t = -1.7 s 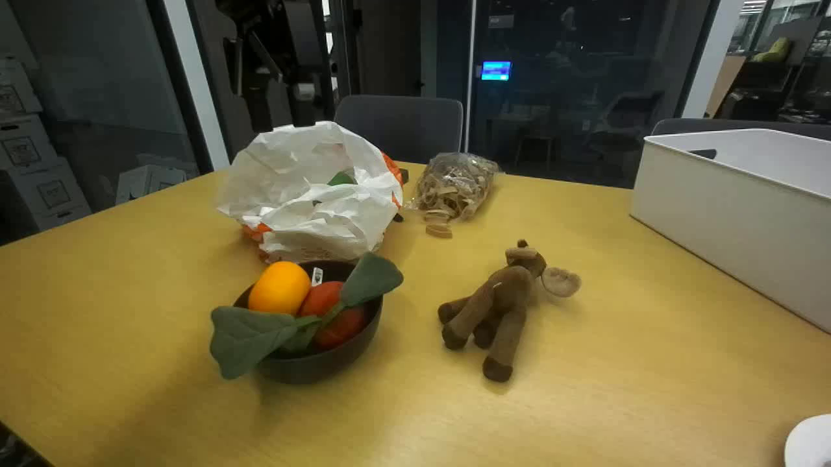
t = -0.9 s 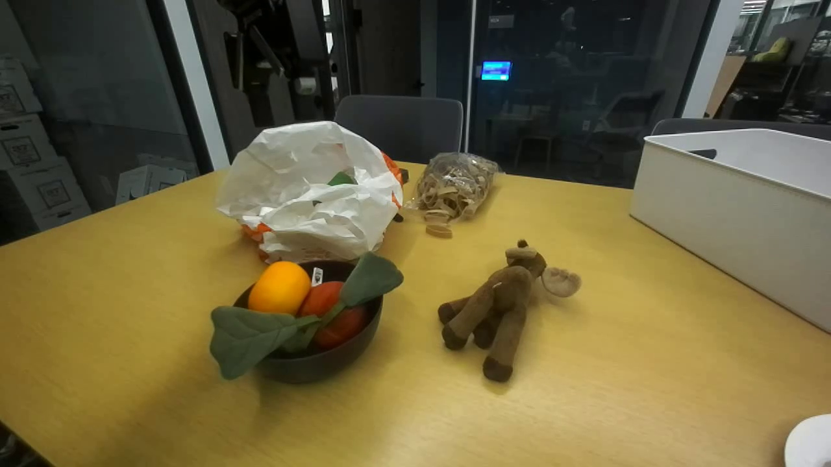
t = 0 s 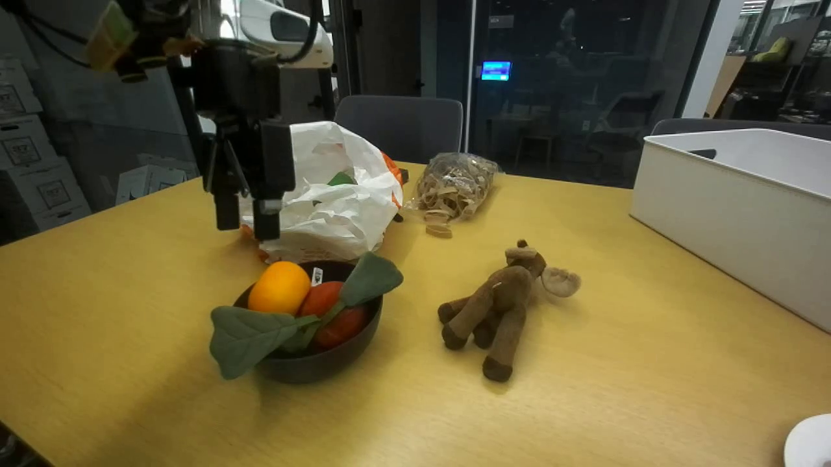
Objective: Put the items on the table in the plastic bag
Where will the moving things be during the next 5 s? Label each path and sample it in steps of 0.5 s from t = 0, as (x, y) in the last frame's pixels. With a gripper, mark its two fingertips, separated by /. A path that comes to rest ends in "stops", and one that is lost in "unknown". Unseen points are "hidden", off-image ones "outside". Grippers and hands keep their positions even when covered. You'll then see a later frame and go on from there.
orange fruit: (279, 292) (279, 292) (293, 295) (302, 287) (305, 207) (302, 127) (287, 127) (309, 154) hidden hidden hidden
gripper: (267, 238)/(231, 230) (277, 299)/(243, 277) (293, 315)/(269, 295) (298, 308)/(278, 291) (317, 245)/(294, 232) (306, 120)/(277, 122) (297, 132)/(269, 135) (324, 159)/(297, 160) (343, 149)/(298, 148) (380, 153)/(334, 149) (396, 204)/(358, 194)

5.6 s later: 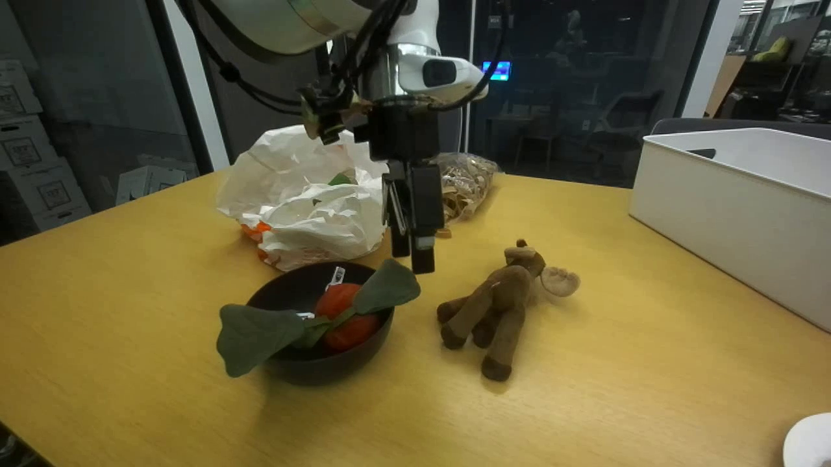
brown plush moose: (504, 302) (504, 302) (504, 302) (504, 302) (504, 302) (506, 299) (511, 294) (518, 274) (535, 196) (439, 127) (381, 109)
gripper: (424, 273)/(402, 259) (445, 300)/(439, 283) (466, 301)/(475, 286) (455, 289)/(468, 272) (478, 284)/(483, 270) (546, 290)/(520, 269) (535, 310)/(510, 291) (547, 298)/(542, 295) (568, 208)/(563, 207) (469, 120)/(465, 120) (381, 112)/(378, 113)

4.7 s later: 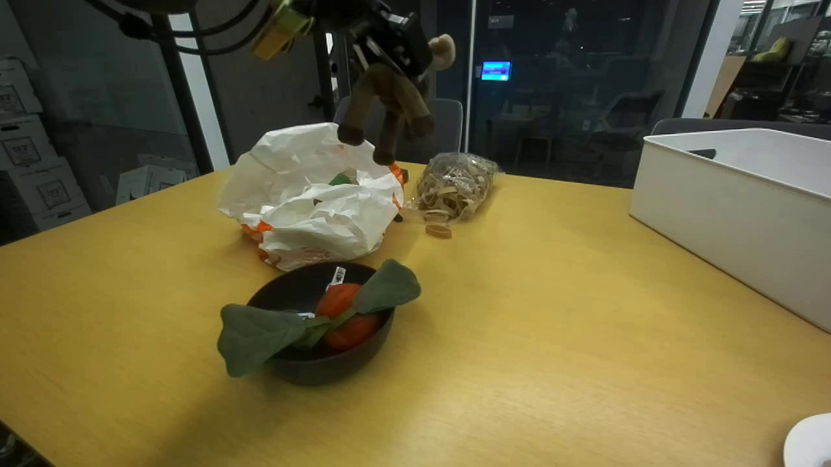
brown plush moose: (393, 95) (370, 122) (347, 148) (328, 172) (326, 182) (330, 193) (356, 211) (365, 217) stops
white and orange plastic bag: (312, 197) (311, 199) (311, 200) (311, 202) (313, 207) (316, 209) (318, 204) (320, 209) stops
gripper: (423, 95)/(420, 96) (360, 139)/(357, 139) (360, 172)/(356, 173) (358, 173)/(354, 175) (337, 173)/(333, 175) (359, 199)/(352, 202) (381, 190)/(354, 198) (410, 175)/(374, 193) (442, 203)/(397, 219) (424, 252)/(368, 253) (417, 265)/(359, 263)

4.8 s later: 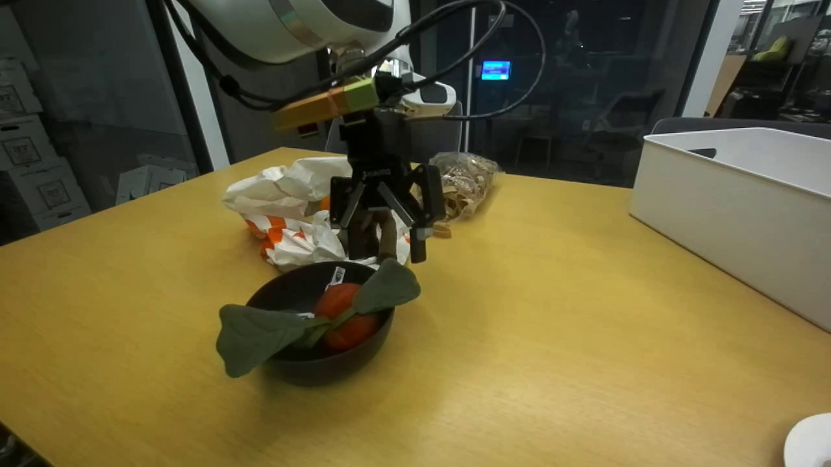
red plush vegetable with green leaves: (325, 320) (324, 320) (321, 322) (311, 316) (319, 323) (340, 328) (362, 333) (387, 305) (403, 244) (379, 183) (347, 179)
black bowl: (321, 323) (321, 323) (318, 323) (308, 317) (303, 307) (314, 315) (328, 324) (341, 325) stops
gripper: (418, 263)/(360, 262) (409, 269)/(349, 264) (396, 298)/(329, 288) (387, 314)/(324, 303) (365, 322)/(338, 315) (361, 324)/(355, 322) (385, 312)/(378, 309) (414, 280)/(406, 278) (426, 214)/(419, 212) (407, 148)/(401, 146) (355, 151)/(350, 150)

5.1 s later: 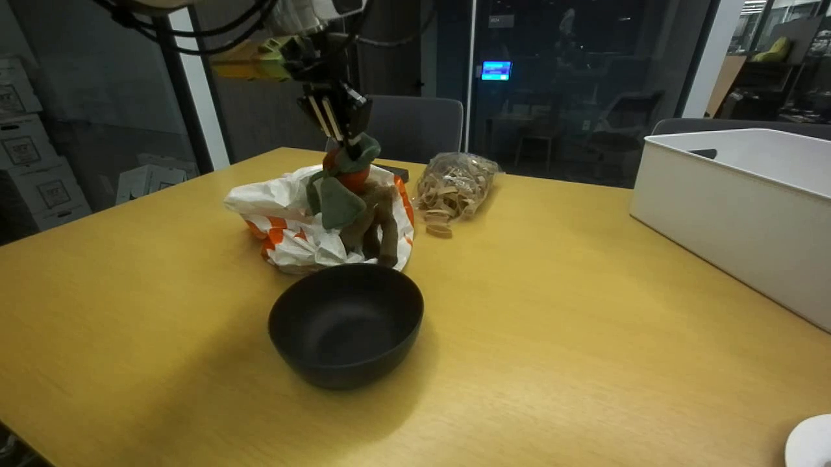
red plush vegetable with green leaves: (343, 180) (350, 205) (342, 207) (332, 208) (323, 209) stops
gripper: (357, 157)/(351, 156) (365, 185)/(360, 184) (335, 185)/(330, 185) (345, 197)/(323, 197) (372, 175)/(331, 178) (362, 200)/(328, 197) (358, 227)/(342, 213) (362, 247)/(352, 233) (358, 262)/(348, 247) (356, 269)/(350, 259) (356, 267)/(354, 265)

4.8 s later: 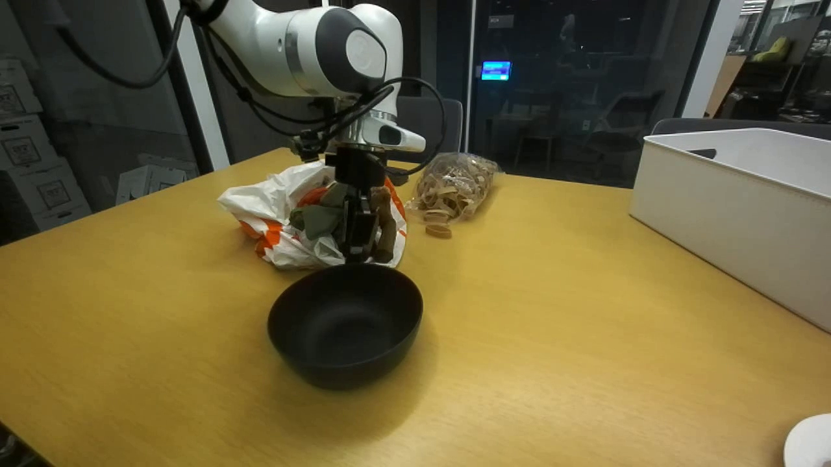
brown plush moose: (366, 221) (380, 218) (398, 205) (405, 196) (396, 182) (376, 175) (351, 176) (326, 176) (322, 183) (327, 192) (331, 198)
gripper: (354, 269)/(351, 265) (368, 261)/(367, 259) (390, 241)/(388, 238) (401, 215)/(399, 213) (396, 198)/(394, 196) (373, 191)/(370, 189) (351, 185)/(347, 184) (316, 182)/(310, 181) (310, 189)/(305, 188) (317, 210)/(312, 209) (323, 220)/(313, 217)

